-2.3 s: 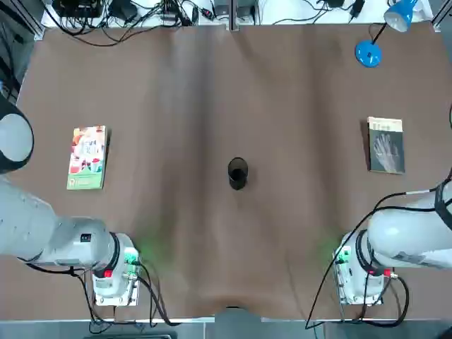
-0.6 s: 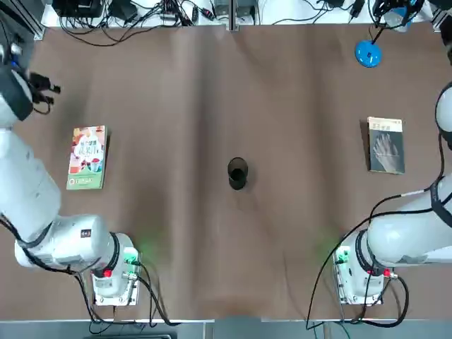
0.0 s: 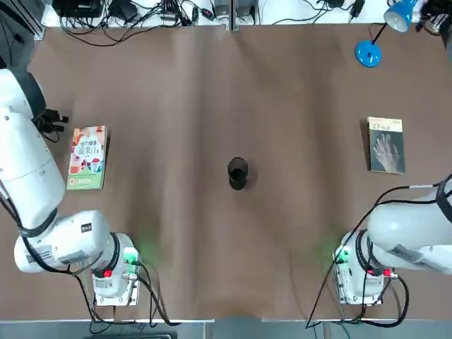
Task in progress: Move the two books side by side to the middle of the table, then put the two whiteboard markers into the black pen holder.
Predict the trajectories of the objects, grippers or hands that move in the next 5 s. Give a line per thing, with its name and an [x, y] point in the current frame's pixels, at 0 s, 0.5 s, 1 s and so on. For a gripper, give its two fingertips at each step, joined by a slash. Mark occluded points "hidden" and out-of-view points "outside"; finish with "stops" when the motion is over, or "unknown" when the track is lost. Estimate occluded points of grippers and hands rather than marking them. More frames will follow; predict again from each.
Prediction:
colorful green and pink book: [88, 157] [88, 157] [88, 157] [88, 157] [88, 153] [88, 143] [89, 133] [93, 117] [114, 95] [141, 78] [164, 64]
dark book with hand on cover: [386, 145] [386, 145] [386, 145] [386, 145] [386, 146] [385, 146] [385, 146] [384, 146] [394, 144] [409, 140] [426, 118]
left gripper: [69, 119]/[64, 129] [73, 127]/[70, 136] [77, 132]/[74, 141] [80, 133]/[76, 140] [80, 127]/[78, 132] [79, 115]/[77, 119] [78, 103]/[77, 106] [82, 85]/[81, 87] [104, 61]/[102, 63] [131, 45]/[129, 47] [153, 33]/[151, 35]
right gripper: [420, 20]/[417, 30] [418, 64]/[419, 75] [411, 94]/[414, 104] [401, 101]/[402, 111] [396, 108]/[398, 117] [393, 113]/[395, 120] [390, 117]/[392, 122] [388, 120]/[390, 123] [397, 115]/[399, 118] [411, 108]/[413, 111] [426, 83]/[428, 86]

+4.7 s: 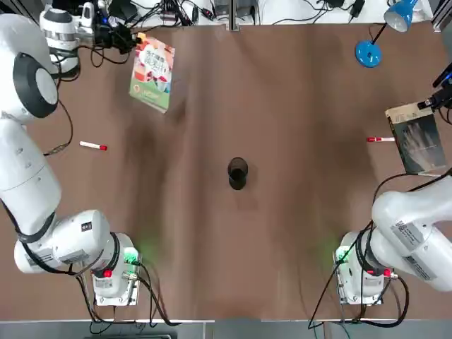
colorful green and pink book: [153, 73] [172, 58] [192, 66] [209, 85] [220, 94] [227, 96] [226, 100] [226, 103] stops
dark book with hand on cover: [416, 138] [432, 104] [417, 68] [371, 45] [319, 42] [277, 51] [270, 67] [262, 82] [257, 92] [255, 97] [256, 99]
left gripper: [142, 40]/[141, 42] [160, 28]/[158, 30] [181, 36]/[179, 38] [200, 55]/[199, 57] [212, 66]/[210, 68] [217, 69]/[215, 71] [217, 70]/[215, 75] [217, 71]/[214, 78] [212, 62]/[208, 74] [201, 49]/[194, 64] [178, 38]/[168, 52]
right gripper: [417, 105]/[419, 108] [432, 68]/[434, 71] [415, 30]/[417, 32] [371, 8]/[372, 10] [322, 6]/[323, 9] [282, 18]/[283, 21] [275, 36]/[276, 38] [268, 54]/[270, 56] [263, 65]/[264, 68] [263, 71]/[264, 74] [264, 75]/[266, 78]

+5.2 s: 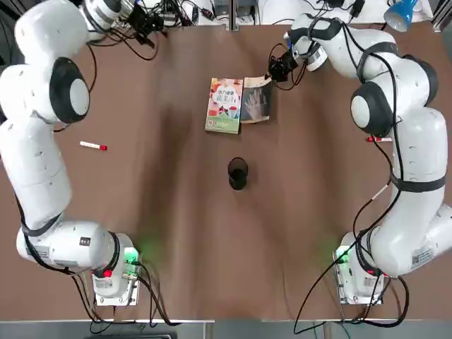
left gripper: [167, 34]/[155, 47] outside outside outside [80, 32]/[72, 30] [77, 50]/[74, 50] [87, 72]/[83, 76] [91, 93]/[88, 97] [98, 120]/[94, 124] [100, 136]/[94, 138] [95, 148]/[89, 149]
right gripper: [264, 76]/[266, 78] [264, 75]/[270, 82] [265, 74]/[274, 85] [277, 68]/[289, 80] [302, 61]/[315, 72] [327, 63]/[342, 71] [341, 78]/[356, 84] [356, 96]/[366, 101] [378, 118]/[381, 120] [382, 134]/[388, 135] [376, 129]/[387, 128]

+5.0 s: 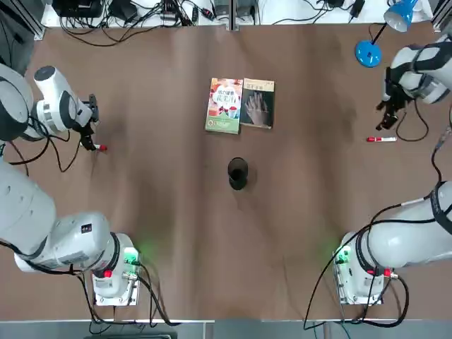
white marker with red cap: [93, 145] [94, 145] [95, 145] [108, 120] [141, 96] [172, 97] [202, 104] [225, 112] [241, 125] [243, 134] [238, 128]
white marker with red cap: [381, 139] [381, 139] [381, 139] [381, 139] [381, 139] [382, 140] [382, 141] [373, 136] [354, 128] [324, 123] [301, 114]
left gripper: [95, 148]/[89, 149] [97, 146]/[92, 148] [99, 144]/[94, 146] [114, 118]/[111, 120] [148, 91]/[144, 94] [179, 91]/[176, 95] [210, 96]/[206, 100] [234, 102]/[231, 105] [248, 117]/[243, 119] [249, 126]/[243, 128] [243, 119]/[238, 121]
right gripper: [376, 129]/[387, 128] [378, 133]/[389, 133] [380, 138]/[390, 138] [383, 147]/[394, 147] [380, 151]/[391, 151] [377, 147]/[385, 148] [374, 143]/[379, 144] [365, 138]/[370, 139] [347, 129]/[350, 131] [317, 121]/[320, 125] [296, 110]/[299, 115]

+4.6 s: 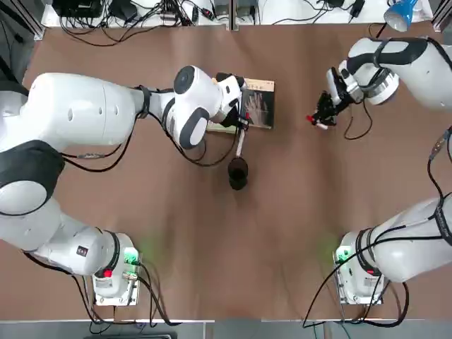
white marker with red cap: [242, 136] [237, 126] [239, 137] [240, 146] [236, 154] [237, 164] [234, 169] stops
white marker with red cap: [317, 122] [297, 112] [289, 106] [283, 100] [280, 101] [280, 102] [270, 107] [255, 120] [247, 131] [242, 141] [239, 151]
left gripper: [249, 127]/[243, 129] [242, 117]/[237, 119] [244, 127]/[239, 128] [244, 137]/[239, 137] [240, 145]/[235, 145] [241, 156]/[235, 156] [246, 155]/[230, 153] [243, 127]/[227, 128] [226, 102]/[213, 103] [200, 77]/[192, 80] [168, 49]/[163, 53]
right gripper: [311, 119]/[314, 124] [292, 108]/[295, 113] [286, 101]/[288, 106] [280, 95]/[282, 100] [277, 96]/[280, 101] [277, 98]/[279, 103] [268, 102]/[270, 107] [253, 116]/[255, 121] [244, 127]/[246, 132] [240, 137]/[242, 141] [236, 146]/[239, 151]

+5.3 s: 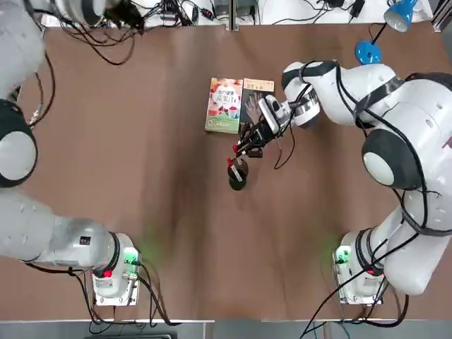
white marker with red cap: [238, 156] [238, 164] [239, 166] [241, 174] stops
left gripper: [143, 30]/[139, 34] [118, 31]/[99, 33] [106, 32]/[81, 32] [102, 36]/[76, 36] [99, 21]/[73, 23] stops
right gripper: [235, 151]/[237, 156] [234, 150]/[241, 159] [237, 140]/[244, 155] [254, 92]/[263, 117] [278, 73]/[287, 90] [311, 54]/[315, 69] [333, 39]/[336, 49] [353, 24]/[356, 30] [370, 13]/[373, 14] [376, 11]/[378, 13] [378, 8]/[381, 10]

